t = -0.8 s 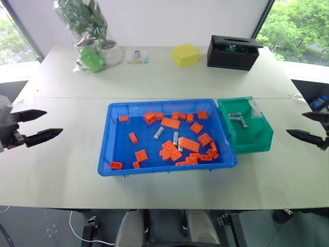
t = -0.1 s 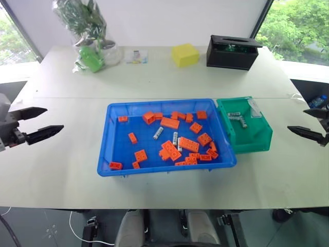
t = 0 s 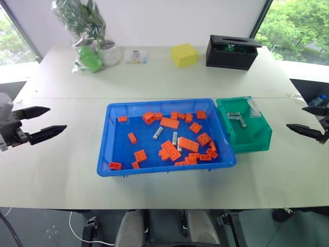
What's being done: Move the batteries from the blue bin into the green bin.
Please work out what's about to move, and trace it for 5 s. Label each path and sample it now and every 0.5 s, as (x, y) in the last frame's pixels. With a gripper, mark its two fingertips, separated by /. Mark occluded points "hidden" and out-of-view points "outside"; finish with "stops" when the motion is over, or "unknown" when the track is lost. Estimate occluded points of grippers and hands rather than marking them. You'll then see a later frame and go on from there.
gray battery: (158, 133) (158, 133) (158, 133) (180, 121) (206, 107) (235, 103) (238, 124) hidden hidden hidden (241, 129)
gray battery: (175, 138) (175, 138) (175, 138) (175, 138) (175, 138) (175, 138) (175, 138) (175, 138) (174, 138) (199, 129) (231, 118)
long orange brick: (189, 145) (189, 145) (189, 145) (189, 145) (189, 145) (189, 145) (189, 145) (191, 146) (193, 149) (195, 149) (197, 149)
left gripper: (50, 109)/(67, 126) (87, 118)/(98, 139) (123, 126)/(129, 152) (126, 124)/(132, 150) (130, 121)/(137, 146) (136, 118)/(141, 143) (137, 117)/(143, 142) (136, 117)/(142, 142) (134, 117)/(141, 143) (135, 116)/(142, 141) (137, 115)/(144, 139)
right gripper: (301, 109)/(286, 125) (222, 114)/(219, 133) (143, 119)/(152, 142) (171, 112)/(176, 128) (202, 101)/(203, 112) (236, 102)/(234, 107) (205, 96)/(202, 109) (188, 110)/(186, 126) (174, 129)/(173, 146) (201, 121)/(196, 136) (234, 112)/(225, 124)

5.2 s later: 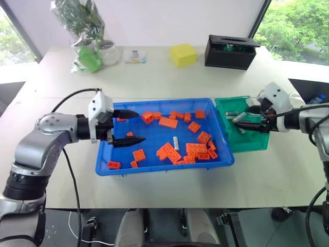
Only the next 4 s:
gray battery: (239, 117) hidden hidden hidden hidden hidden hidden hidden (231, 124)
gray battery: (177, 144) (177, 144) (177, 144) (180, 144) (183, 144) (186, 144) (206, 144) (226, 143) (238, 143)
long orange brick: (197, 149) (197, 149) (197, 149) (200, 151) (202, 152) (205, 154) stops
small orange brick: (213, 154) (213, 154) (213, 154) (214, 156) (216, 158) (217, 159) stops
left gripper: (139, 114)/(146, 138) (140, 113)/(147, 137) (139, 117)/(146, 141) (139, 115)/(146, 139) (140, 113)/(146, 137) (140, 110)/(147, 134) (135, 110)/(141, 134) (130, 110)/(136, 134) (117, 111)/(124, 133)
right gripper: (244, 110)/(234, 123) (203, 102)/(194, 120) (186, 131)/(175, 144) (187, 135)/(178, 146) (188, 140)/(182, 148) (189, 144)/(185, 150) (219, 126)/(211, 136) (248, 109)/(238, 122) (280, 99)/(270, 116)

